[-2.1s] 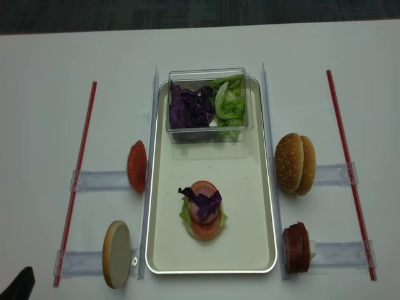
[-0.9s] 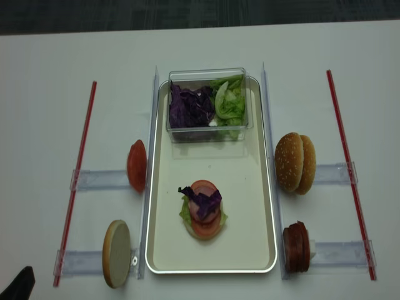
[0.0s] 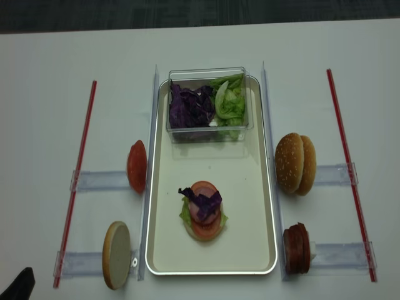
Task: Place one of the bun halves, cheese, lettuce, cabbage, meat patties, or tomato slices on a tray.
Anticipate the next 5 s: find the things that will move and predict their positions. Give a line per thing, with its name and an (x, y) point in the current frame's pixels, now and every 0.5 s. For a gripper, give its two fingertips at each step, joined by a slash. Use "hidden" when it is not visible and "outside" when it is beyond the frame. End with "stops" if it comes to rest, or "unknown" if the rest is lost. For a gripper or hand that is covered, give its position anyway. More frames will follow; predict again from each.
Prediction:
right gripper: outside (382, 236)/(392, 241) (364, 233)/(379, 237) (345, 230)/(367, 234) (335, 218)/(359, 222) (327, 187)/(353, 191) (315, 171)/(340, 175) (307, 175)/(332, 179) (297, 162)/(321, 166) (290, 154)/(313, 158) (286, 153)/(309, 156)

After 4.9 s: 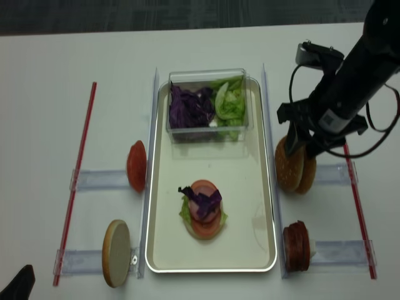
sesame bun top: (289, 163) (289, 163) (289, 163) (289, 163) (288, 163) (288, 163) (288, 162) (289, 161) (289, 157) (289, 150) (289, 142)
right gripper: (287, 152)/(309, 156) (282, 153)/(307, 156) (280, 155)/(306, 157) (281, 157)/(304, 158) (282, 158)/(303, 158) (283, 158)/(302, 158) (284, 158)/(302, 158) (284, 156)/(302, 156) (284, 152)/(302, 152) (284, 145)/(301, 145) (284, 137)/(301, 139)

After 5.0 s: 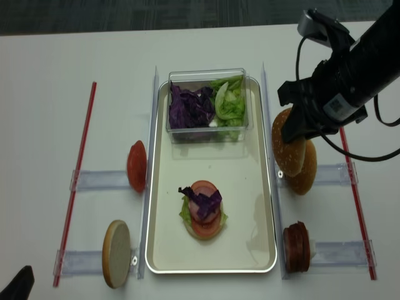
sesame bun top: (289, 142) (278, 182) (257, 189) (248, 177) (242, 176) (235, 175) (233, 172) (232, 169) (231, 165) (231, 162) (227, 165)
right gripper: (284, 137)/(301, 139) (274, 176)/(290, 180) (255, 183)/(270, 189) (248, 170)/(263, 178) (243, 168)/(258, 177) (238, 165)/(253, 176) (235, 162)/(250, 174) (235, 159)/(250, 171) (234, 156)/(249, 167) (234, 152)/(249, 165) (231, 156)/(246, 168)

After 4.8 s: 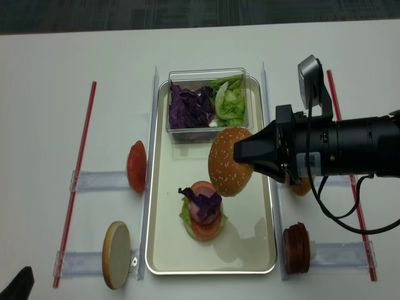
sesame bun top: (231, 162) (222, 169) (220, 171) (218, 163) (211, 166) (200, 181) (197, 192) (198, 198) (203, 194) stops
right gripper: (234, 152)/(249, 165) (226, 160)/(241, 172) (223, 162)/(238, 173) (221, 154)/(235, 166) (214, 157)/(228, 168) (202, 171)/(216, 181) (197, 182)/(212, 192) (198, 189)/(212, 198) (204, 185)/(217, 193) stops

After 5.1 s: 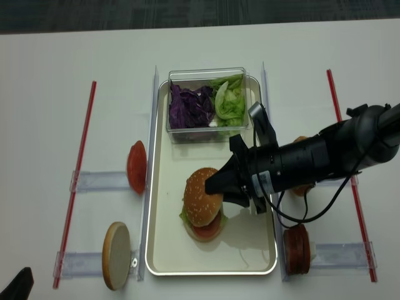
right gripper: (206, 187)/(218, 197) (202, 181)/(221, 202) (201, 183)/(223, 209) (202, 192)/(224, 217) (207, 200)/(227, 220) (209, 203)/(231, 221) (211, 201)/(233, 215) (213, 201)/(235, 211) (218, 189)/(241, 195) (234, 178)/(260, 178) (269, 165)/(298, 163)

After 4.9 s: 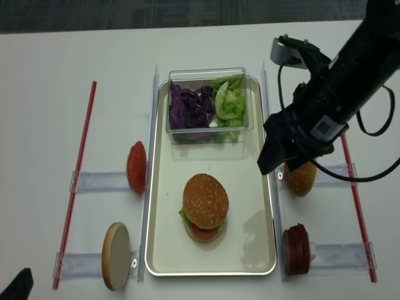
right gripper: (260, 169)/(288, 166) (318, 148)/(350, 144) outside outside outside outside outside outside outside outside outside

